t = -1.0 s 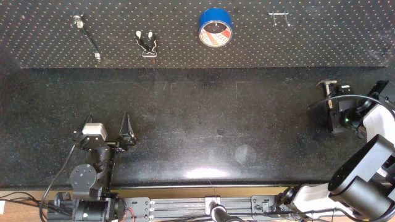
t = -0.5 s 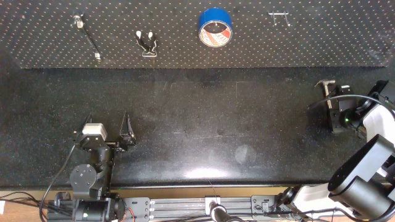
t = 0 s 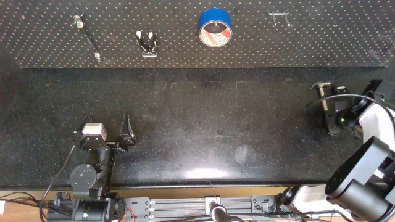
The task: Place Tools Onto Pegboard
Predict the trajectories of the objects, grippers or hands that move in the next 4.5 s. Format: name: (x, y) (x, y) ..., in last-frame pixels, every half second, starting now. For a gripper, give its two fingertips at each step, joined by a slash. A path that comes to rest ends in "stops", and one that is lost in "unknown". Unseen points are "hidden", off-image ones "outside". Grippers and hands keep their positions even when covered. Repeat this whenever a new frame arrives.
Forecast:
small claw hammer with black handle: (325, 103) (299, 103) (309, 56) (289, 28) (284, 29) (279, 30) stops
right gripper: (323, 116)/(330, 115) (302, 123)/(309, 120) (311, 82)/(319, 80) (292, 54)/(299, 52) (286, 54)/(303, 51) (281, 54)/(307, 51) (287, 67)/(325, 64) (283, 99)/(325, 94) (274, 109)/(307, 109) (273, 110)/(308, 108)

